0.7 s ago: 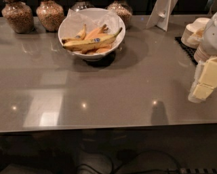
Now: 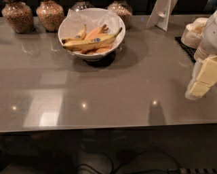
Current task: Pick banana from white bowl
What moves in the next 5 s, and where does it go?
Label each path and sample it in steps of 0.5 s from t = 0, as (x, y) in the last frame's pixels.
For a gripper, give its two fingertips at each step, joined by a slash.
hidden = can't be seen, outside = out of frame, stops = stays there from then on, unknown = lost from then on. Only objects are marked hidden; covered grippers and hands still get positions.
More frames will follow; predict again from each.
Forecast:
robot gripper: (191, 97)/(188, 36) (168, 81)/(171, 24) (146, 65)/(154, 13) (128, 53)/(139, 4) (117, 47)/(125, 5) (105, 40)/(106, 12) (97, 40)/(96, 20) (93, 43)/(91, 29) (90, 46)/(87, 33) (89, 49)/(87, 35) (92, 51)/(90, 36)

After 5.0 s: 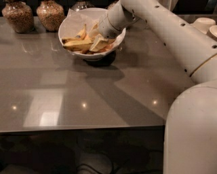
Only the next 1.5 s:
yellow banana with blue sticker: (92, 43) (93, 43) (93, 42) (95, 38)
robot gripper: (92, 51)/(90, 36) (93, 50)/(91, 36) (94, 50)/(92, 37) (97, 45)/(96, 32)

